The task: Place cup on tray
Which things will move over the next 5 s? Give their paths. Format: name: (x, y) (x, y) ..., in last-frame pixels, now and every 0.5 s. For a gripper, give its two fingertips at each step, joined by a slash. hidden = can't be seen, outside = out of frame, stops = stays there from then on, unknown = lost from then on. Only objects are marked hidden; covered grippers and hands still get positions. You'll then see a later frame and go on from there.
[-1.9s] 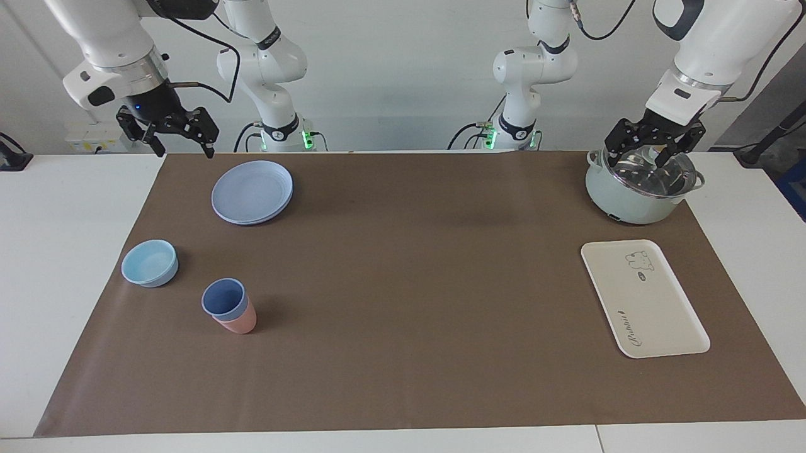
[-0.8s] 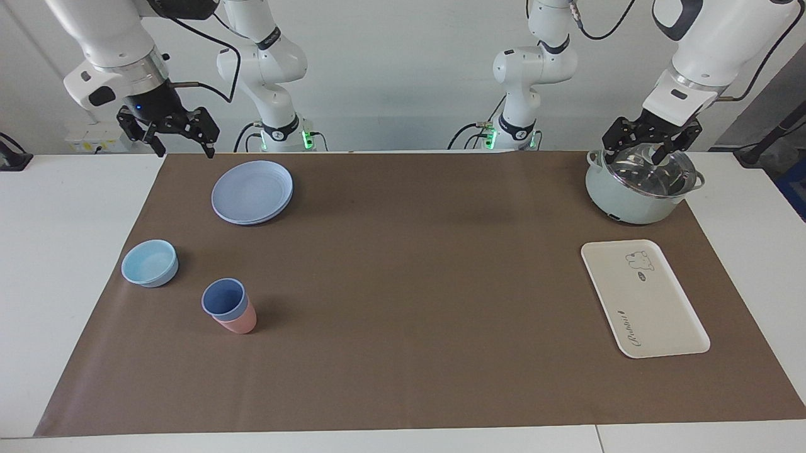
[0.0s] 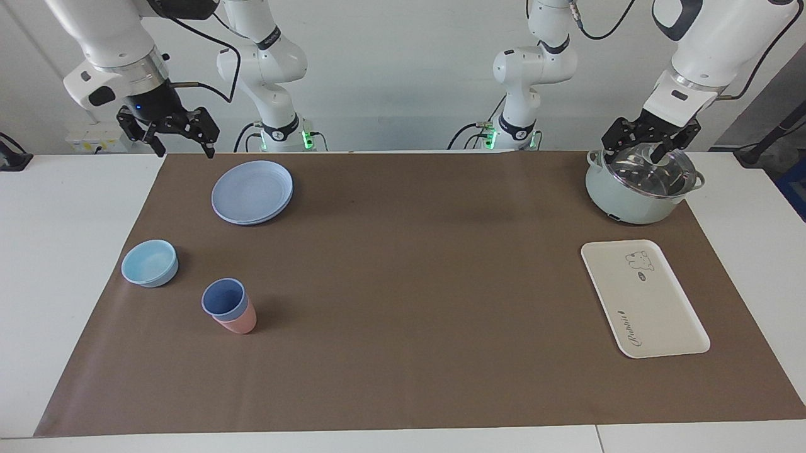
robot's right gripper: (164, 154)/(210, 155) (163, 154)/(210, 155) (163, 154)/(209, 155) (134, 192)/(186, 184) (143, 266)/(186, 240) (157, 295)/(193, 264) (181, 314)/(210, 282) (198, 325)/(227, 292) (207, 326)/(235, 294) (215, 324)/(241, 291) (228, 325)/(253, 291)

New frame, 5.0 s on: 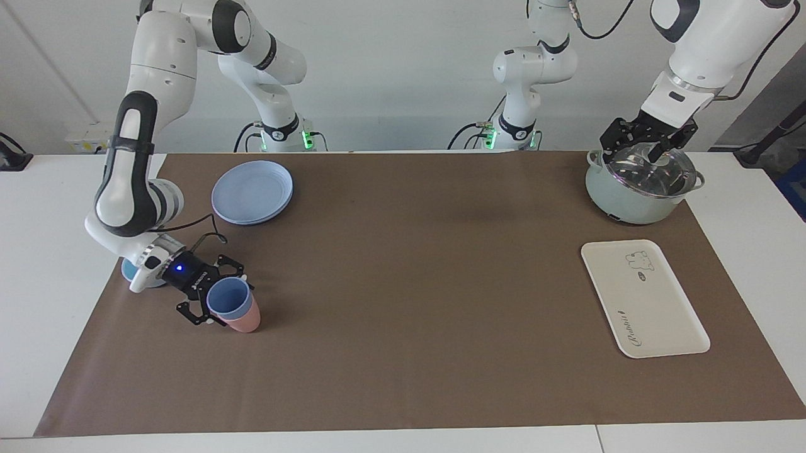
blue cup: (232, 302) (236, 302) (235, 273) (246, 240) (304, 208) (336, 197) (343, 194) (343, 194) (376, 200) (478, 230) (606, 246)
pink cup: (237, 311) (239, 310) (238, 281) (247, 247) (299, 213) (326, 202) (330, 200) (330, 200) (332, 200) (331, 202) (292, 227)
robot's left gripper: (608, 159)/(651, 159) (608, 159)/(650, 159) (610, 159)/(652, 158) (564, 154)/(600, 161) (458, 174)/(483, 182) (366, 191)/(393, 196) (348, 186)/(362, 189) (358, 193)/(361, 194) (380, 189)/(383, 190) (497, 229)/(500, 229) (634, 246)/(636, 245)
robot's right gripper: (228, 325)/(253, 291) (234, 326)/(258, 296) (228, 318)/(253, 288) (237, 265)/(267, 234) (299, 230)/(323, 201) (331, 218)/(351, 191) (330, 218)/(350, 191) (328, 218)/(349, 191) (331, 219)/(351, 191) (329, 219)/(350, 191) (284, 242)/(312, 215)

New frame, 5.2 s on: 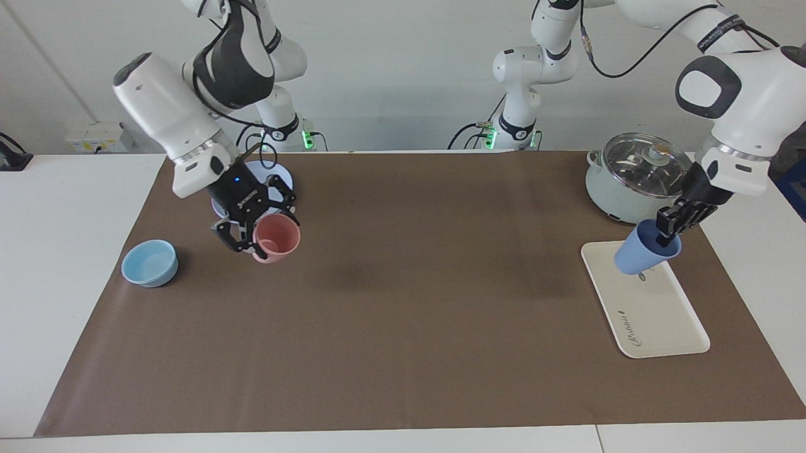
blue cup: (646, 248) (664, 256) (659, 270) (660, 276) stops
pink cup: (275, 238) (240, 297) (223, 317) stops
robot's left gripper: (665, 243)/(667, 242) (679, 252)/(681, 251) (673, 266)/(675, 265) (673, 275)/(675, 274) (669, 272)/(690, 267) (652, 258)/(684, 252) (618, 211)/(659, 207) (594, 175)/(637, 174) (590, 182)/(633, 181) (602, 180)/(643, 178) (598, 180)/(639, 178)
robot's right gripper: (264, 260)/(293, 231) (233, 316)/(265, 285) (213, 335)/(240, 302) (218, 335)/(244, 304) (220, 331)/(245, 301) (217, 330)/(245, 297) (203, 321)/(234, 286) (191, 283)/(223, 247) (178, 251)/(219, 223) (161, 204)/(210, 193) (169, 162)/(216, 160)

